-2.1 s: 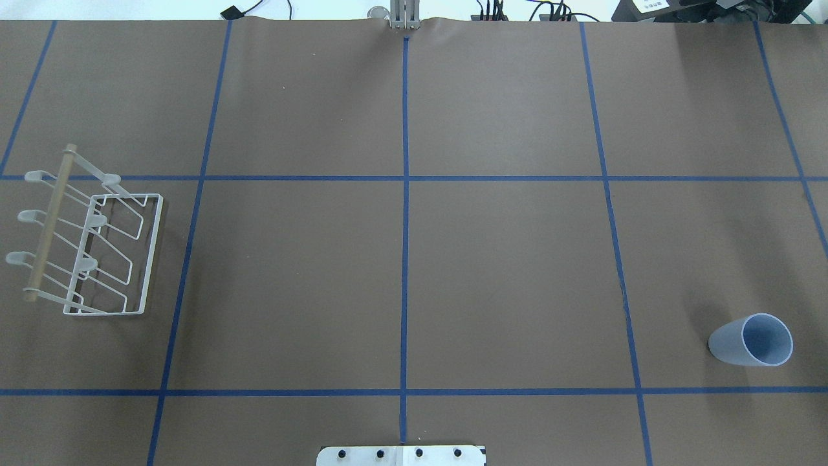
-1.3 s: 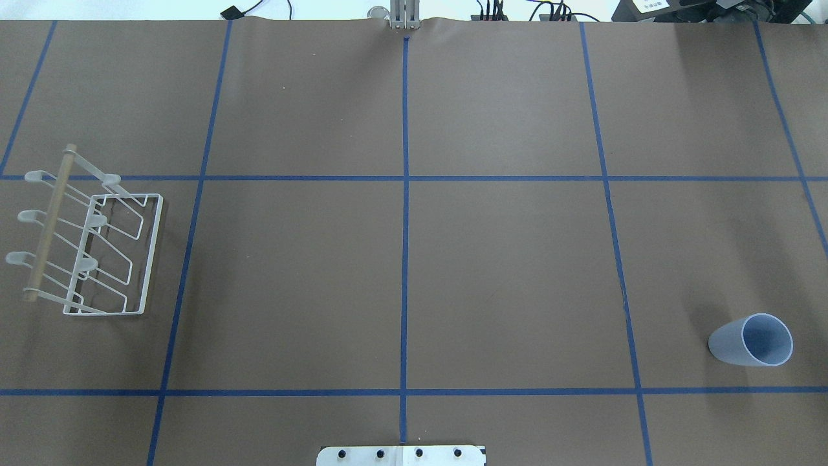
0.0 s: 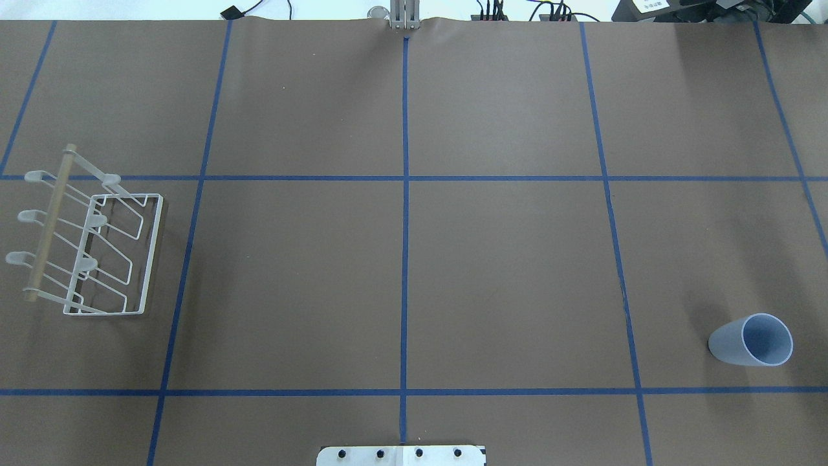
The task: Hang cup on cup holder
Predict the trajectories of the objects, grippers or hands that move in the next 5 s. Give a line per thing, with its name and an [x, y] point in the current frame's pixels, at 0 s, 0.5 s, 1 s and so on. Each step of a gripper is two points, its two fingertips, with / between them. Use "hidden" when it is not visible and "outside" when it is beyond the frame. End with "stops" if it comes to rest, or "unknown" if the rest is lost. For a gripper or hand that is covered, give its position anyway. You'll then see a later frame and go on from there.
light blue cup: [750, 340] [750, 340] [750, 340] [750, 340] [750, 340] [750, 340] [748, 330] [712, 290] [650, 228] [587, 165] [505, 159]
robot's left gripper: outside outside outside outside outside outside outside outside outside [65, 141]/[105, 130] [178, 145]/[218, 120]
robot's right gripper: outside outside [804, 285]/outside [783, 317]/[825, 306] [771, 336]/[811, 323] [765, 344]/[802, 333] [768, 339]/[772, 338] [766, 301]/[768, 301] [705, 231]/[706, 231] [613, 167]/[615, 168] [515, 174]/[517, 175]

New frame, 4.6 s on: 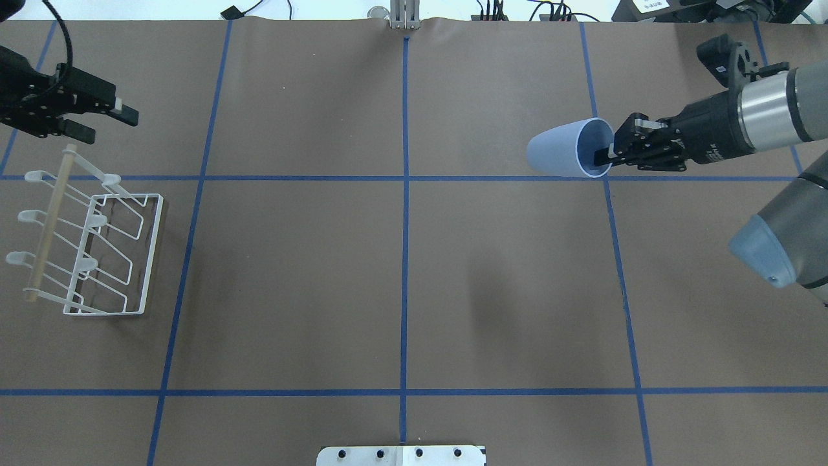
light blue cup: [571, 149] [482, 163] [453, 165] [434, 165] [418, 160] [409, 177] [414, 184] [405, 191] [399, 198] stops
robot's left gripper: [96, 138]/[136, 123] [204, 146]/[243, 120] [266, 143]/[291, 101] [301, 162]/[309, 106] [330, 189]/[330, 126] [339, 197]/[330, 127] [354, 216]/[342, 144] [373, 229]/[363, 156] [378, 234]/[369, 162] [382, 232]/[373, 164] [388, 229]/[381, 173]
robot's right gripper: [590, 165]/[591, 166] [500, 181]/[502, 183] [475, 184]/[476, 186] [458, 191]/[459, 194] [441, 189]/[442, 193] [433, 210]/[433, 213] [442, 215]/[442, 219] [430, 224]/[430, 227] [424, 230]/[425, 234] [424, 231]/[424, 234] [425, 222]/[426, 234]

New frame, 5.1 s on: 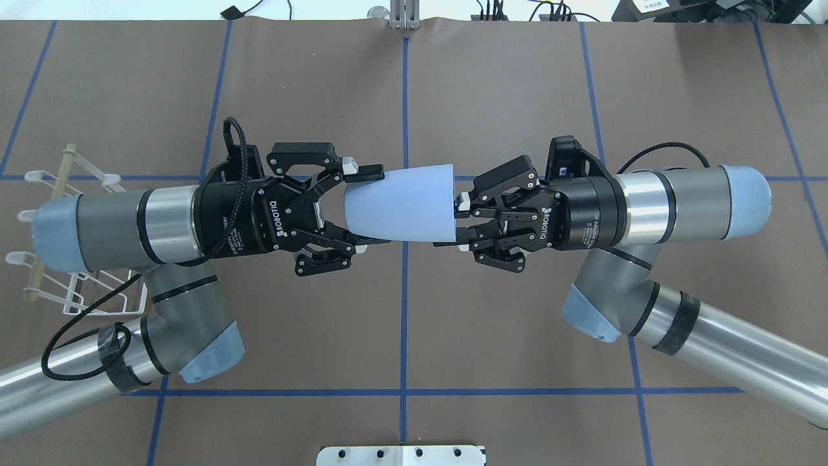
light blue cup: [400, 203] [391, 194] [316, 138] [231, 76] [150, 20] [107, 44] [84, 76] [70, 147] [77, 168] [84, 180] [91, 183]
robot's left gripper: [388, 229]/[382, 174] [381, 225]/[375, 171] [319, 159]/[316, 111] [243, 79]/[253, 36] [125, 24]/outside [62, 28]/[99, 15] [54, 81]/[95, 71] [37, 135]/[86, 132] [47, 153]/[95, 151] [48, 164]/[96, 163] [60, 168]/[107, 167]
robot's right gripper: [427, 218]/[428, 237] [460, 180]/[458, 238] [537, 140]/[532, 190] [616, 108]/[622, 140] [701, 122]/[721, 134] [759, 107]/[793, 107] [792, 115]/outside [800, 124]/outside stops

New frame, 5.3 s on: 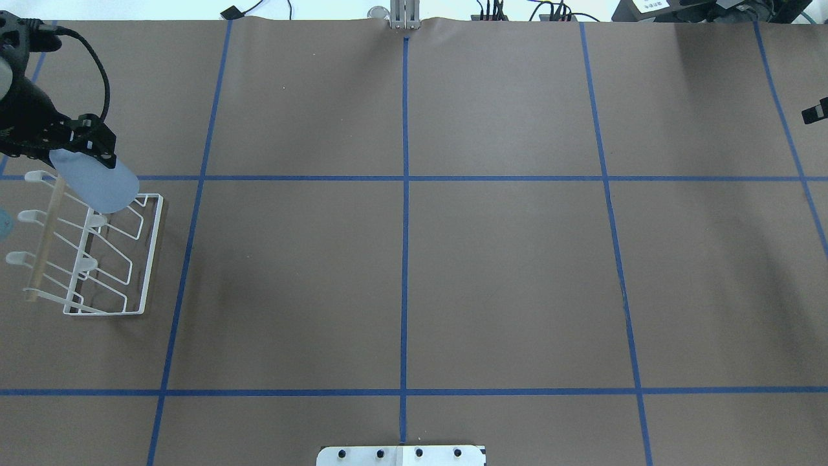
light blue cup: [96, 180] [97, 176] [98, 177] [100, 177] [102, 180] [107, 186] [124, 197] stops
robot's left gripper: [67, 161]/[114, 161] [67, 159]/[113, 161] [69, 160]/[114, 162] [73, 161]/[116, 162] [75, 165]/[118, 166] [76, 168]/[119, 169] [77, 170]/[129, 172] [74, 163]/[129, 167] outside/[50, 154] outside outside
robot's right gripper: [801, 123]/outside [801, 124]/outside [800, 125]/outside [800, 125]/outside [799, 124]/outside [799, 125]/outside [796, 127]/outside [794, 128]/outside [819, 128]/outside outside outside

